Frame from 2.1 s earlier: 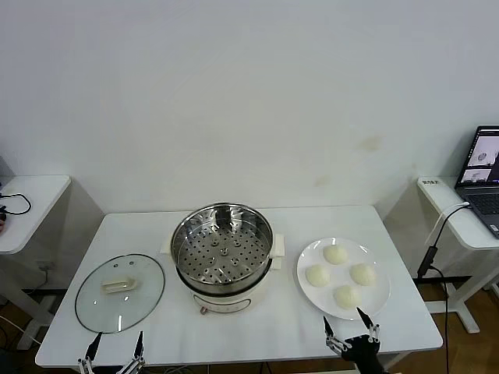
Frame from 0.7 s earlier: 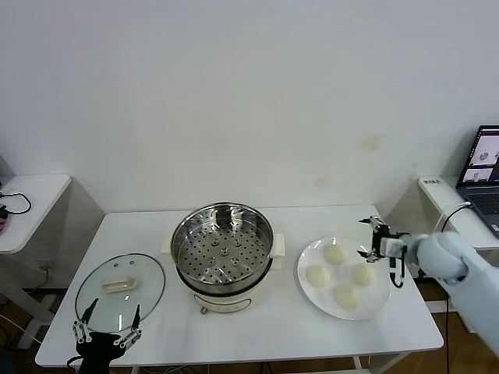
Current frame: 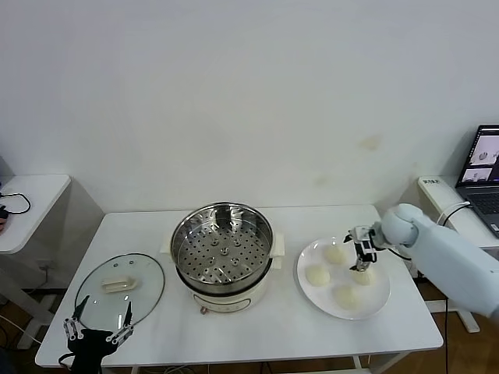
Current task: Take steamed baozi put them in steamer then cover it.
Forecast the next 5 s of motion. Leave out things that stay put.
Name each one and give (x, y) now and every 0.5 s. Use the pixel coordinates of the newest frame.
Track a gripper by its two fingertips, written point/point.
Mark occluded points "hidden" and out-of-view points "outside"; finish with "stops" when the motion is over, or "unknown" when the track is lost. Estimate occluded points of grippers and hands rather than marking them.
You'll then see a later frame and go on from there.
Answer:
white baozi: (336, 254) (336, 254) (335, 252) (337, 245) (316, 200) (259, 204) (231, 218) (221, 230) stops
robot's left gripper: (89, 297)/(130, 302) (83, 296)/(124, 302) (83, 296)/(125, 301) (85, 293)/(127, 299) (86, 289)/(127, 295) (78, 286)/(120, 292) (74, 287)/(116, 292) (73, 286)/(116, 291) (73, 283)/(116, 288) (71, 275)/(114, 281) (74, 270)/(117, 278)
robot's right gripper: (343, 245)/(347, 270) (336, 241)/(340, 266) (337, 245)/(340, 263) (335, 229)/(338, 247) (300, 186)/(305, 206) (240, 199)/(252, 217) (220, 215)/(236, 228) (213, 223)/(235, 235) (219, 207)/(243, 223) (274, 194)/(292, 219) (323, 233)/(334, 262)

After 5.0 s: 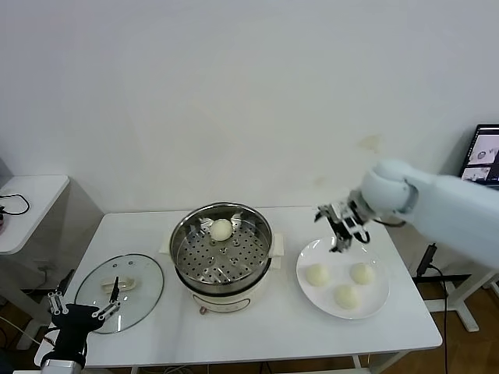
white baozi: (317, 275) (317, 275) (317, 275) (316, 275) (316, 270) (311, 228) (278, 218) (234, 233) (200, 246) (200, 249) (200, 250)
robot's left gripper: (74, 270)/(117, 278) (71, 271)/(114, 278) (69, 271)/(112, 278) (68, 271)/(111, 278) (67, 270)/(110, 276) (69, 264)/(112, 271) (64, 263)/(107, 269) (58, 264)/(102, 270) (56, 265)/(101, 270) (57, 262)/(102, 267) (65, 261)/(109, 268)
robot's right gripper: (323, 233)/(334, 262) (327, 259)/(337, 287) (318, 261)/(326, 287) (314, 264)/(320, 286) (319, 257)/(324, 275) (312, 209)/(317, 229) (253, 197)/(257, 218) (212, 221)/(215, 242) (201, 238)/(203, 261) (211, 222)/(216, 251) (277, 214)/(289, 243)

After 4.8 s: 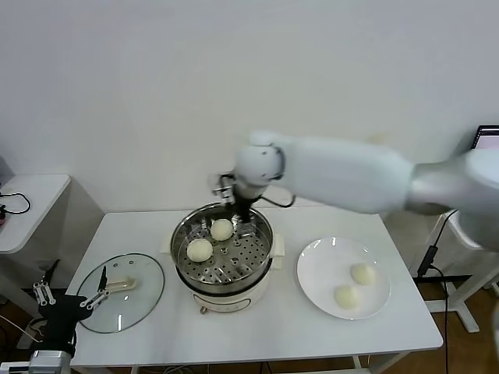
white baozi: (347, 296) (347, 296) (347, 296) (347, 296) (347, 296) (347, 295) (349, 272) (327, 226) (280, 214) (255, 237) (229, 260)
robot's left gripper: (60, 261)/(105, 267) (68, 264)/(112, 271) (69, 269)/(113, 276) (67, 270)/(110, 277) (65, 270)/(109, 277) (65, 269)/(109, 276) (68, 265)/(112, 272) (64, 265)/(108, 272) (55, 265)/(101, 271) (44, 267)/(91, 271) (41, 267)/(88, 271)
robot's right gripper: (245, 211)/(254, 240) (319, 232)/(331, 261) (349, 268)/(362, 297) (352, 280)/(364, 309) (345, 284)/(355, 311) (345, 286)/(353, 307) (348, 259)/(356, 280) (322, 205)/(330, 227) (261, 212)/(274, 232) (223, 241)/(242, 256) (210, 260)/(232, 271)

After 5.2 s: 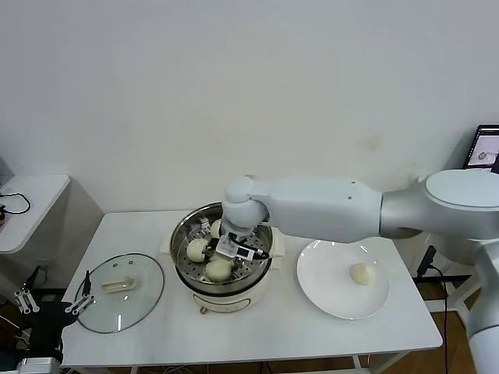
white baozi: (363, 273) (363, 273) (363, 273) (363, 273) (363, 273) (363, 273) (363, 273) (365, 273) (363, 262) (329, 227) (285, 218)
robot's left gripper: (41, 267)/(88, 271) (41, 266)/(88, 269) (39, 260)/(86, 265) (49, 253)/(95, 260) (60, 255)/(105, 263) (56, 258)/(101, 266) (53, 258)/(98, 266) (52, 259)/(97, 266) (52, 255)/(97, 263) (54, 249)/(99, 258) (51, 250)/(96, 258)
robot's right gripper: (209, 265)/(232, 275) (208, 259)/(237, 272) (223, 226)/(250, 244) (294, 204)/(310, 231) (352, 239)/(362, 267) (369, 260)/(377, 287) (364, 263)/(369, 288) (361, 264)/(366, 285) (368, 257)/(372, 275) (333, 216)/(337, 236) (275, 204)/(277, 225)

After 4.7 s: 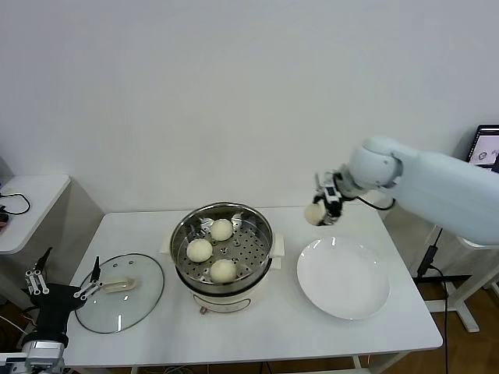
white baozi: (316, 213) (264, 221) (243, 229) (244, 235) (244, 242) stops
robot's left gripper: (52, 248)/(98, 257) (50, 251)/(95, 259) (47, 250)/(93, 258) (46, 251)/(92, 258) (45, 248)/(91, 256) (49, 250)/(94, 257) (58, 254)/(102, 260) (65, 256)/(99, 270) (102, 273)/(111, 292) (111, 271)/(114, 290) (114, 260)/(116, 278)
robot's right gripper: (311, 204)/(314, 225) (256, 209)/(259, 230) (242, 226)/(244, 247) (245, 233)/(247, 255) (246, 214)/(248, 243) (247, 192)/(237, 221) (298, 170)/(271, 189) (371, 212)/(339, 217) (414, 261)/(380, 260) (416, 280)/(381, 278) (413, 289)/(379, 286)

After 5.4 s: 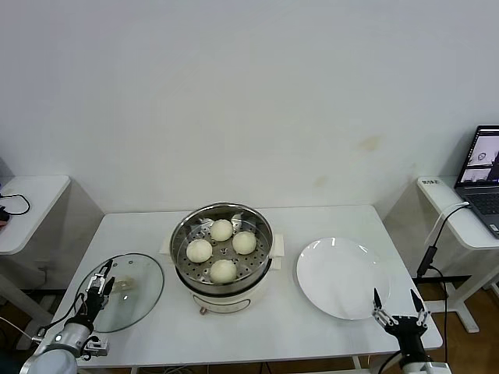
glass lid with cream handle: (120, 293) (119, 292) (119, 291) (119, 291) (119, 291) (119, 290) (112, 288) (105, 278) (134, 262) (163, 246) (180, 236)
robot's left gripper: (111, 260)/(113, 278) (114, 265)/(116, 284) (114, 260)/(116, 279) (113, 257)/(114, 276) (115, 254)/(116, 272) (114, 262)/(115, 270) (112, 263)/(112, 265) (90, 251)/(91, 252) (86, 219)/(87, 221) (142, 207)/(143, 209) (188, 204)/(189, 206)
robot's right gripper: (409, 290)/(375, 288) (405, 292)/(371, 290) (402, 294)/(369, 292) (400, 295)/(367, 293) (398, 296)/(366, 294) (397, 296)/(364, 295) (395, 295)/(362, 295) (389, 293)/(356, 294) (384, 293)/(352, 295) (375, 290)/(343, 293) (365, 288)/(334, 292)

